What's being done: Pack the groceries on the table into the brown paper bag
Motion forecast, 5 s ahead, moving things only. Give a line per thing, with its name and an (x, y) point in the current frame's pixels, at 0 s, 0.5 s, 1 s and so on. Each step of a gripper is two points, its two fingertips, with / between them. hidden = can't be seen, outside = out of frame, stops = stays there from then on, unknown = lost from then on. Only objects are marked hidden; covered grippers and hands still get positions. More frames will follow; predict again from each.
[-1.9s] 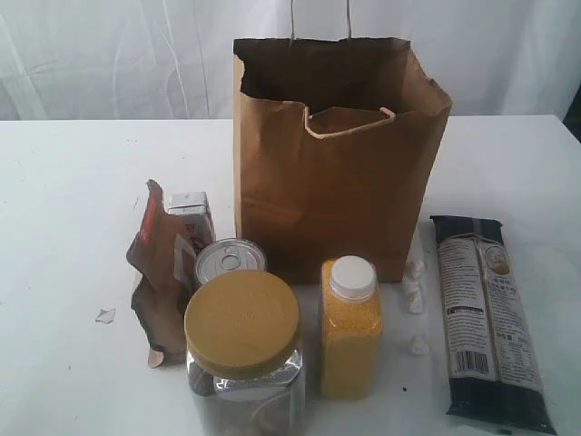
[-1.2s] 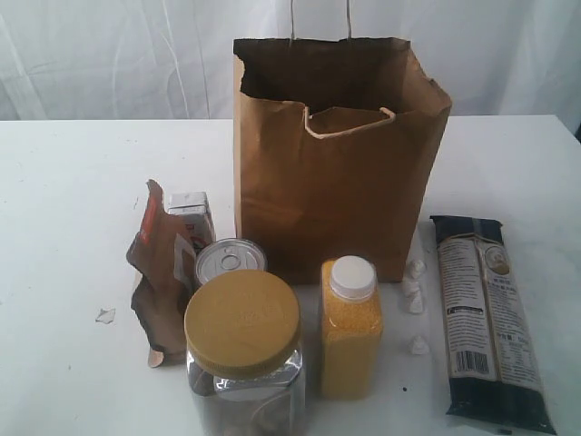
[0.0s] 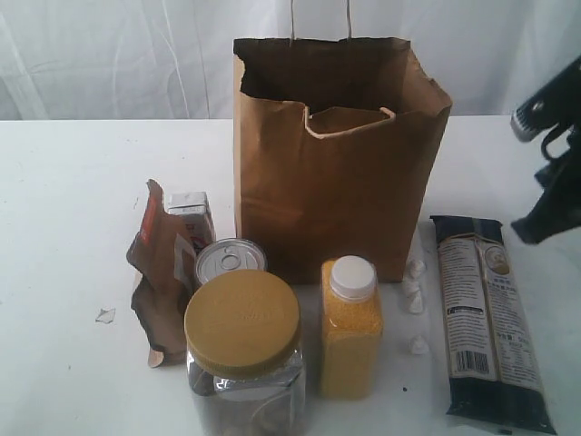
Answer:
robot's right gripper: (545, 179)/(545, 179) (503, 300)/(503, 300) (481, 308)/(481, 308) (458, 361)/(458, 361) (424, 346)/(425, 346) (370, 313)/(371, 313) (319, 313)/(386, 283) (273, 269)/(342, 246) (288, 272)/(358, 256) (283, 278)/(353, 266) (288, 269)/(359, 263)

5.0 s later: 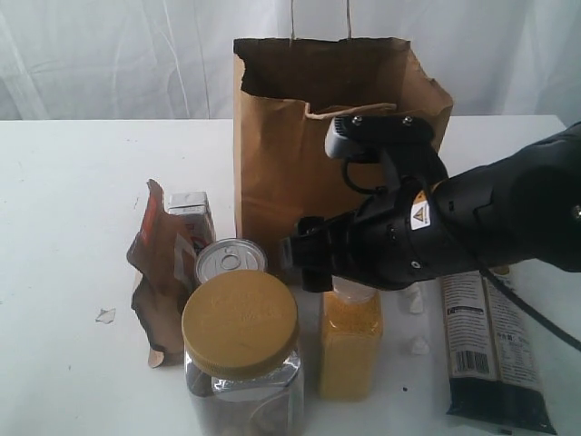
yellow grain bottle with white cap: (350, 329) (350, 329) (365, 330) (374, 329) (395, 335) (389, 328) (376, 277) (345, 157) (275, 27) (357, 0) (368, 61)
robot's right gripper: (288, 269)/(359, 263) (318, 299)/(391, 298) (336, 317)/(405, 310) (346, 322)/(397, 310) (367, 330)/(418, 312) (355, 315)/(408, 293) (354, 280)/(409, 258) (312, 134)/(374, 120) outside outside (320, 42)/(362, 3)

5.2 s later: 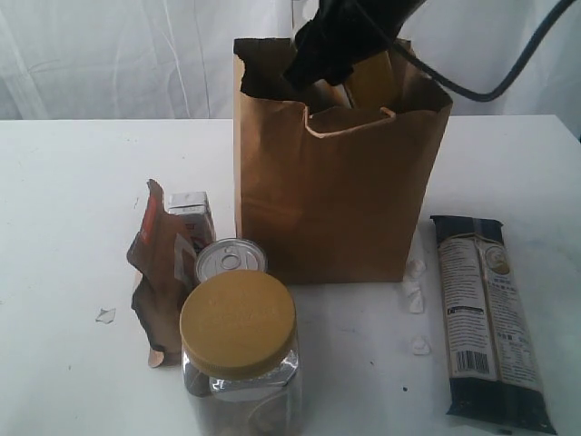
yellow grain bottle with white cap: (361, 91) (363, 102) (350, 132) (346, 149) (343, 159) hidden hidden hidden hidden hidden hidden
robot's right gripper: (315, 65)/(355, 26) (319, 69)/(357, 29) (304, 110)/(342, 78) (293, 109)/(332, 81) (301, 127)/(340, 99) (311, 111)/(361, 73) (309, 101)/(363, 65) (328, 63)/(388, 27) outside (447, 167)/(448, 166) (387, 415)/(388, 414)

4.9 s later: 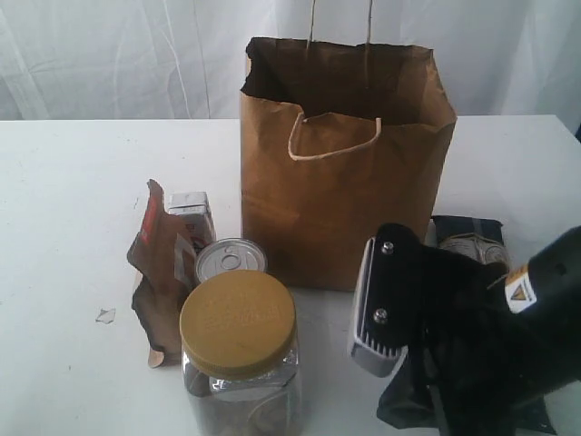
clear jar with gold lid: (241, 365) (241, 365) (241, 365) (241, 365) (241, 365) (241, 365) (227, 367) (204, 371) (178, 375) (153, 380) (153, 380)
robot's right gripper: (387, 413)/(387, 413) outside/(376, 370) (339, 393)/(395, 358) (353, 402)/(402, 339) (334, 394)/(383, 320) outside/(334, 372) (332, 315)/(363, 299) (278, 340)/(297, 331) (228, 384)/(247, 370) outside/(242, 356) outside/(252, 357)

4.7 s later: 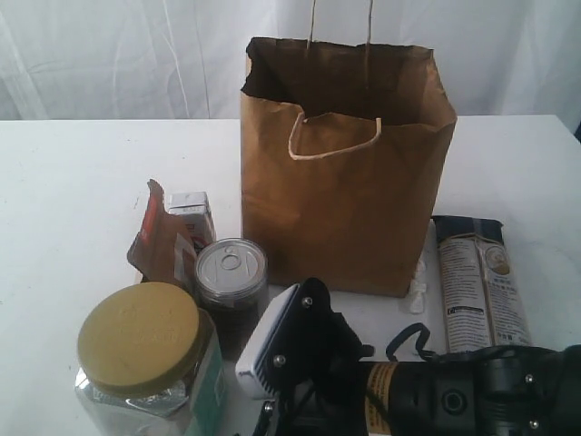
clear jar with gold lid: (153, 380) (153, 380) (153, 380) (151, 378) (143, 380) (113, 393) (97, 403) (95, 393) (95, 385) (96, 377) (86, 380)
robot's right gripper: outside/(245, 353) outside/(254, 356) outside/(243, 349) outside/(222, 342) (169, 423)/(224, 317) outside/(168, 327) outside/(158, 346) outside/(147, 346) outside/(149, 348) (95, 434)/(146, 354) (88, 434)/(142, 359)

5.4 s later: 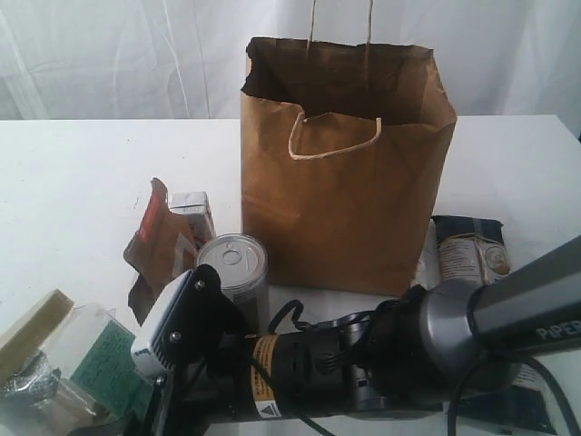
clear jar with gold lid: (73, 388) (69, 338) (83, 158) (169, 92) (272, 53) (353, 25) (349, 36) (345, 46) (343, 53) hidden hidden
robot's right gripper: (73, 434)/(125, 351) (44, 391)/(111, 309) (5, 213)/(109, 142) outside outside (331, 28)/(406, 6) (322, 65)/(391, 43) (321, 66)/(390, 43) (313, 56)/(388, 34) (308, 48)/(384, 31) (313, 20)/(390, 22)

